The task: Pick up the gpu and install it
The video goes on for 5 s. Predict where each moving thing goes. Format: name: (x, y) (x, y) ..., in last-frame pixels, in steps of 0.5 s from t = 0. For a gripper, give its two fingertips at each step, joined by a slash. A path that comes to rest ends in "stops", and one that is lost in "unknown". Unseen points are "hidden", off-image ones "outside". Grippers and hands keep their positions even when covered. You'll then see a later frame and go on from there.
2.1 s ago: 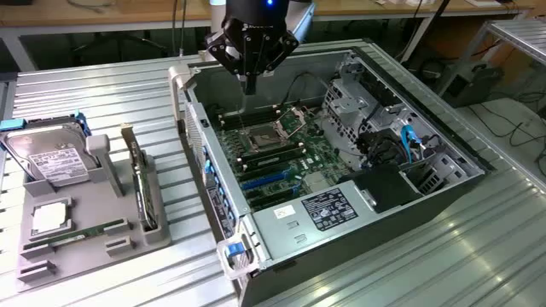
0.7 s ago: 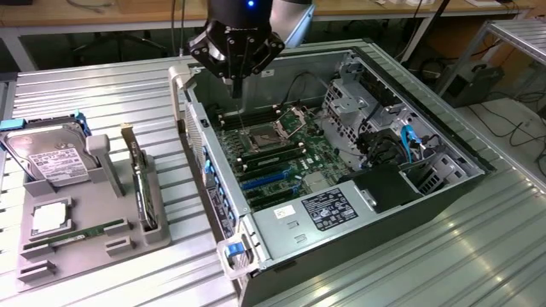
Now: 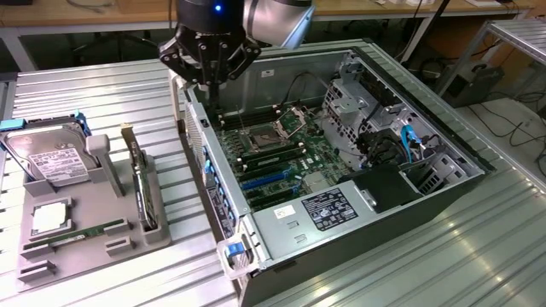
gripper: (215, 102)/(214, 102) (197, 107)/(197, 107) (182, 112)/(182, 112) (164, 119)/(164, 119) (148, 126)/(148, 126) (131, 134)/(130, 134) (128, 136)/(128, 136) (128, 136)/(128, 136) (128, 136)/(128, 136) (128, 136)/(128, 136) (137, 134)/(118, 137)

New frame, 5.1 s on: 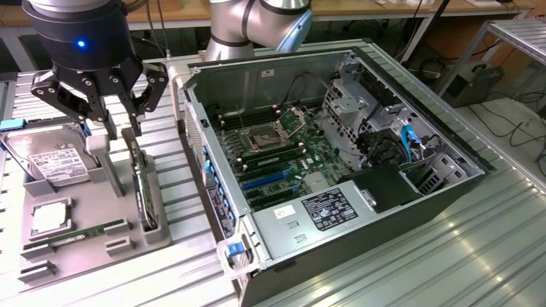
gripper: (138, 134)/(117, 137) (139, 136)/(118, 139) (139, 142)/(119, 146) (140, 150)/(120, 154) (142, 156)/(122, 160) (143, 162)/(124, 166) (144, 166)/(126, 170) (144, 172)/(126, 175) (146, 176)/(128, 180) (147, 181)/(130, 185) (148, 184)/(131, 188)

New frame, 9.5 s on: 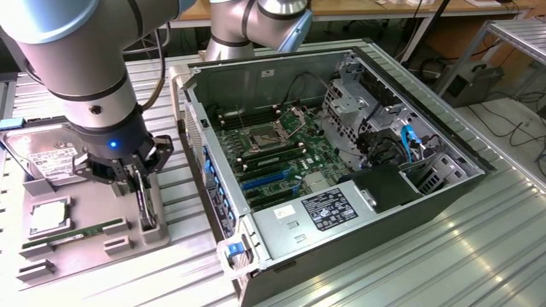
graphics card: (140, 182) (139, 178) (138, 173) (136, 168) (136, 161) (135, 154) (137, 146) (141, 136) (162, 132) (182, 128) (203, 124)
gripper: (147, 186)/(136, 189) (146, 181)/(136, 184) (146, 176)/(135, 179) (144, 167)/(132, 170) (142, 159)/(130, 162) (142, 151)/(129, 154) (143, 143)/(130, 146) (151, 132)/(137, 135) (163, 122)/(149, 125) (185, 117)/(171, 120) (204, 113)/(190, 116)

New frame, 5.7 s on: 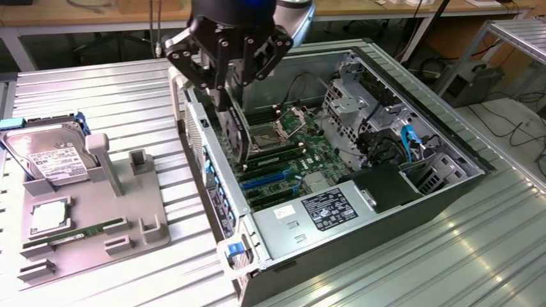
graphics card: (232, 118) (250, 117) (267, 116) (283, 116) (293, 115) (302, 115) stops
gripper: (235, 106)/(222, 109) (256, 103)/(245, 105) (273, 105)/(262, 107) (287, 106)/(277, 108) (298, 107)/(289, 109) (309, 108)/(300, 110) stops

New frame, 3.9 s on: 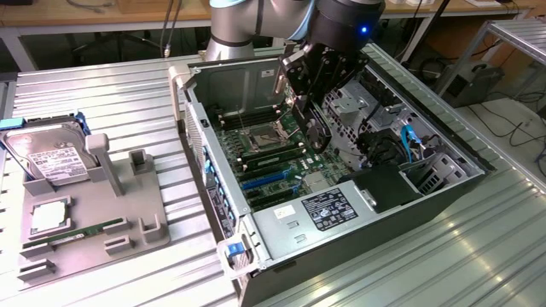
graphics card: (307, 114) (305, 115) (304, 115) (302, 116) (300, 116) (297, 117) (294, 119) (290, 120) (288, 122) (286, 124) (285, 126)
gripper: (312, 108)/(303, 110) (311, 108)/(303, 111) (310, 109)/(302, 112) (308, 110)/(301, 114) (306, 112)/(300, 117) (304, 115)/(299, 121) (302, 117)/(299, 123) (301, 118)/(298, 125) (300, 120)/(298, 127) stops

